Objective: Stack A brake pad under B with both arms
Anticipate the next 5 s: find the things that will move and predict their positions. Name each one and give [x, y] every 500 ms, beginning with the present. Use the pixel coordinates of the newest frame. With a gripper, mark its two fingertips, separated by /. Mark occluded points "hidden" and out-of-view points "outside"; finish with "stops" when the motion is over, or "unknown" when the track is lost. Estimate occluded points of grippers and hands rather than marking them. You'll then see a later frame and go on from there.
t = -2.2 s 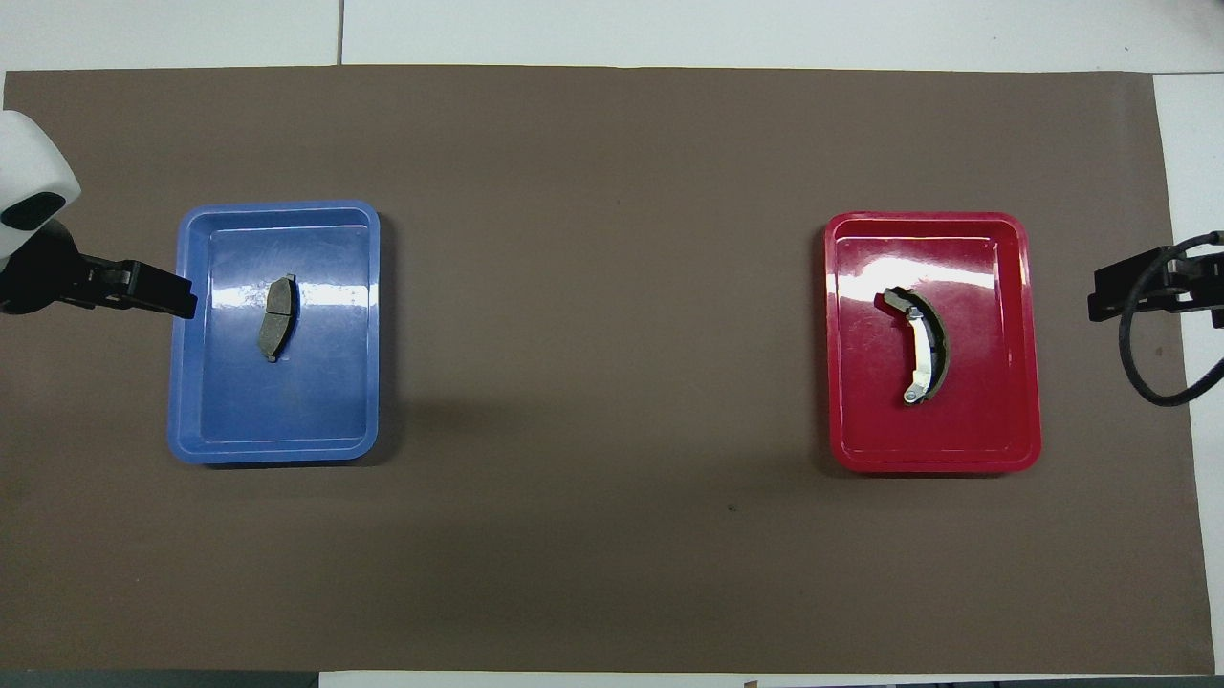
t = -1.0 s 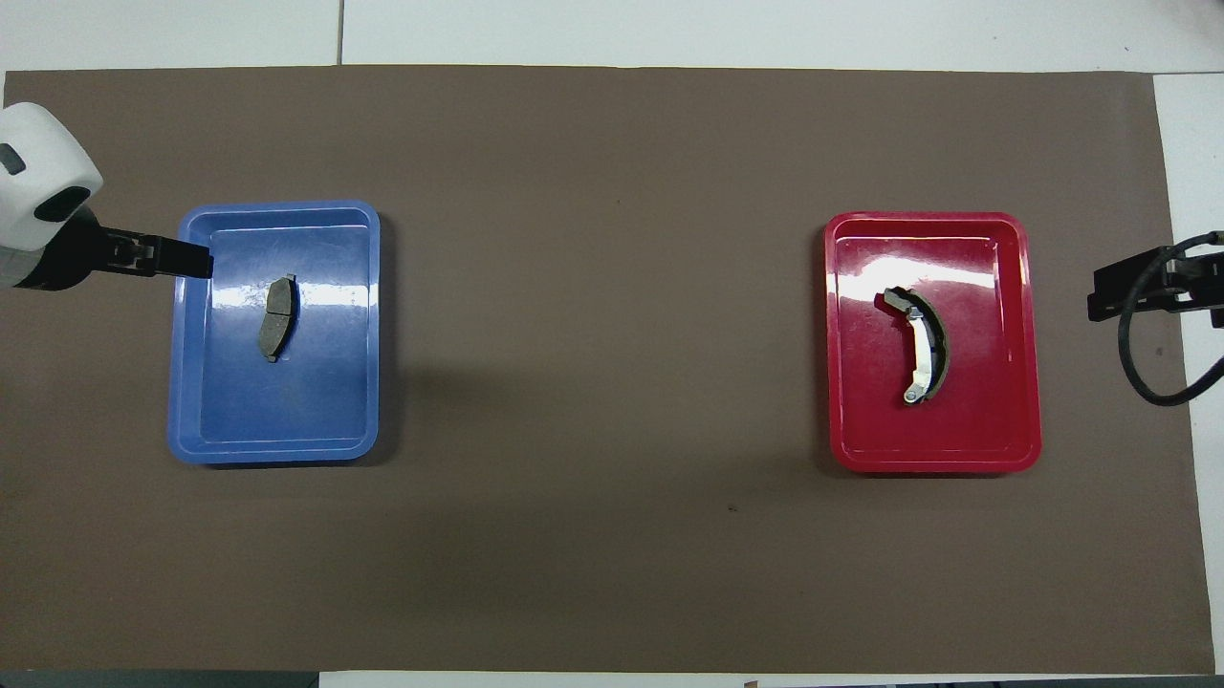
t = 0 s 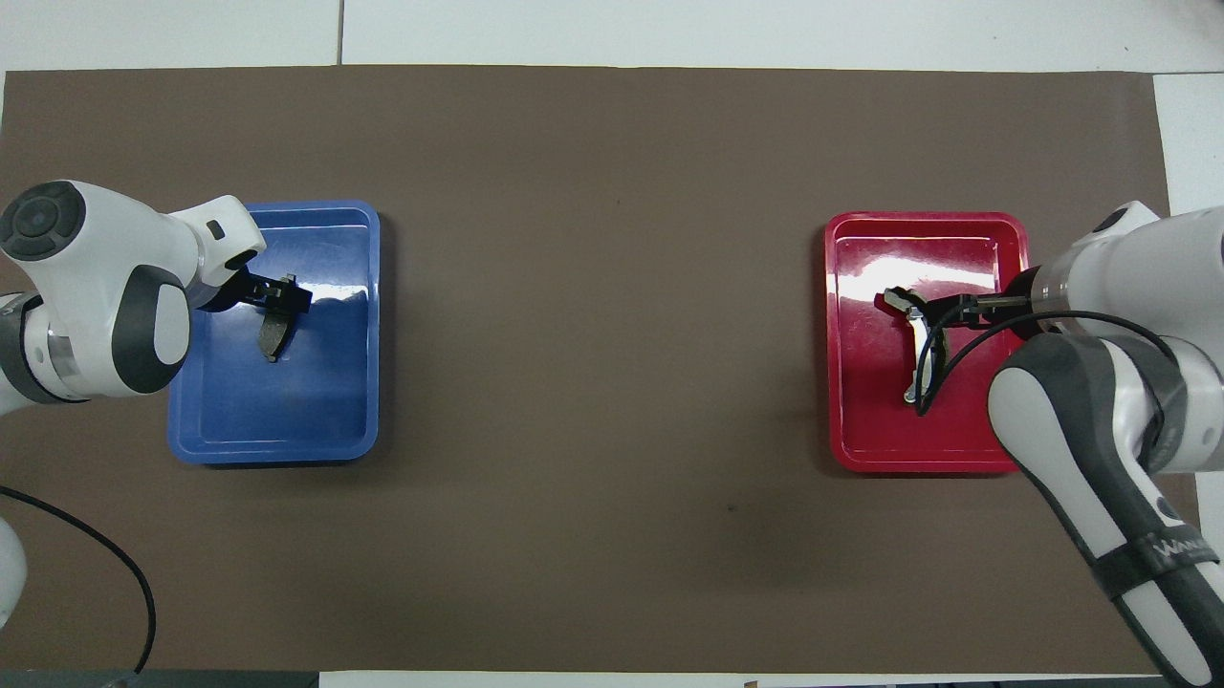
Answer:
small grey brake pad: [277, 319] [277, 319] [273, 319] [277, 304] [439, 337] [566, 358] [587, 360] [591, 359] [591, 359] hidden hidden
curved brake shoe with silver rib: [920, 344] [920, 344] [920, 344] [920, 344] [920, 345] [953, 321] [903, 314] [825, 316] [709, 327] [616, 326] [599, 344]
robot's left gripper: [295, 297]/[232, 286] [299, 313]/[238, 302] [281, 318]/[255, 313] [288, 304]/[259, 298] [450, 329]/[421, 327] [573, 349]/[545, 350] [610, 353]/[561, 353] [556, 309]/[486, 316] [400, 283]/[324, 284] [235, 273]/[146, 274] [107, 287]/[2, 286]
robot's right gripper: [1015, 317]/[937, 317] [968, 338]/[901, 345] [959, 346]/[895, 354] [946, 349]/[906, 356] [943, 349]/[912, 354] [975, 327]/[942, 329] [956, 321]/[921, 321] [850, 330]/[813, 331] [730, 326]/[695, 330] [642, 327]/[610, 330] [630, 346]/[599, 351]

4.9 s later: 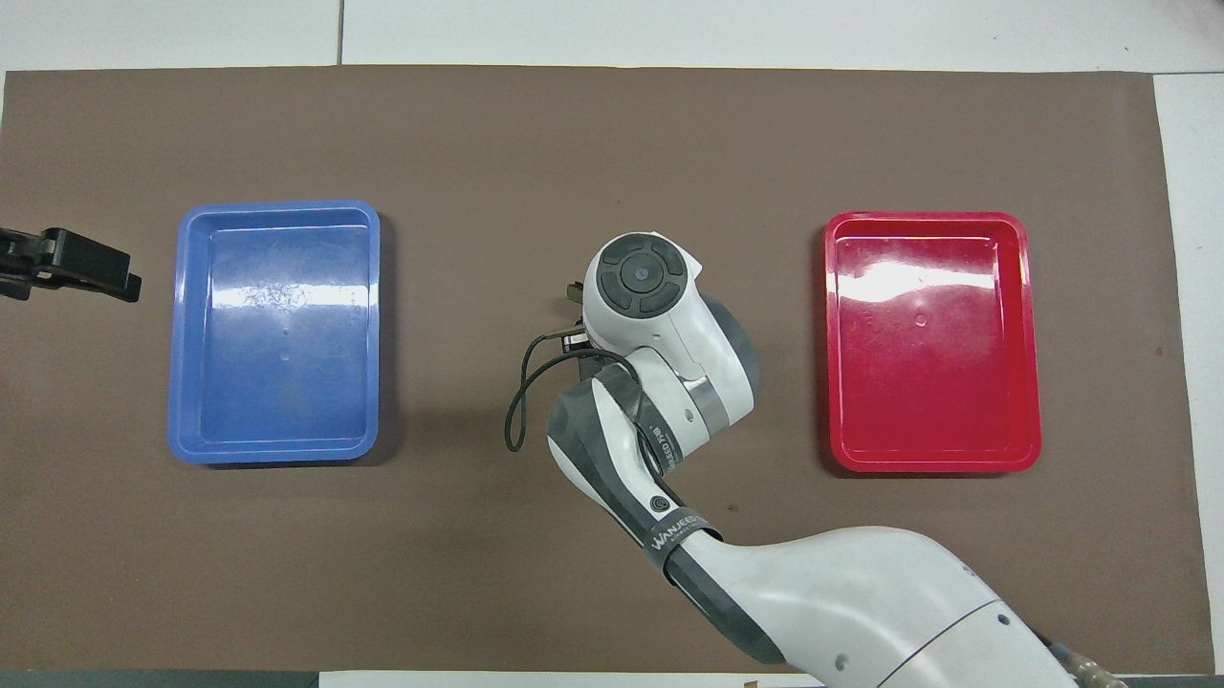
robot's left gripper: [117, 286]/[14, 286] [121, 312]/[20, 310] [129, 304]/[30, 302] [114, 303]/[11, 299] stops
robot's right gripper: [633, 342]/[602, 347] [624, 352]/[594, 358] [625, 355]/[595, 360] [625, 355]/[595, 360] [629, 361]/[599, 366] [633, 361]/[603, 366] [633, 360]/[603, 366] [644, 360]/[595, 368] [683, 331]/[612, 337] [900, 258]/[815, 247] [1125, 284]/[1023, 273]

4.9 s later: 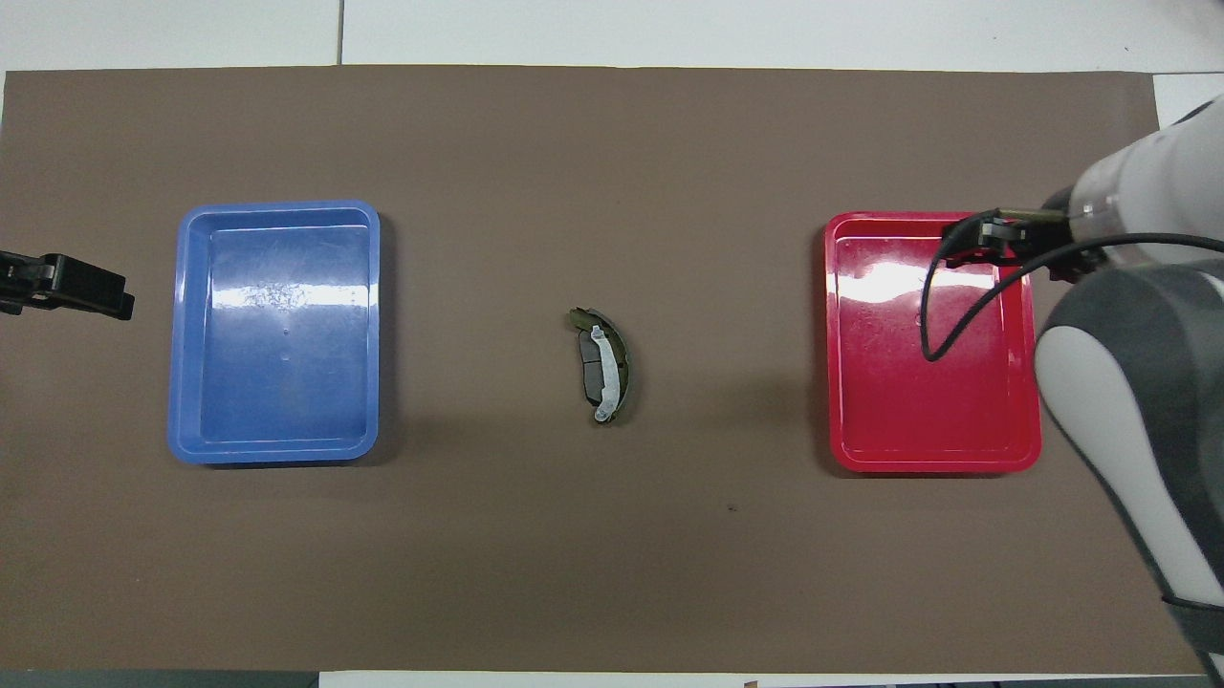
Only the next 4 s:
robot's right gripper: [1053, 267]/[956, 256] outside/[1116, 306] outside/[1114, 297] outside/[1114, 308] [1189, 317]/[1075, 305] [1181, 315]/[1067, 305] [1195, 312]/[1080, 304] stops

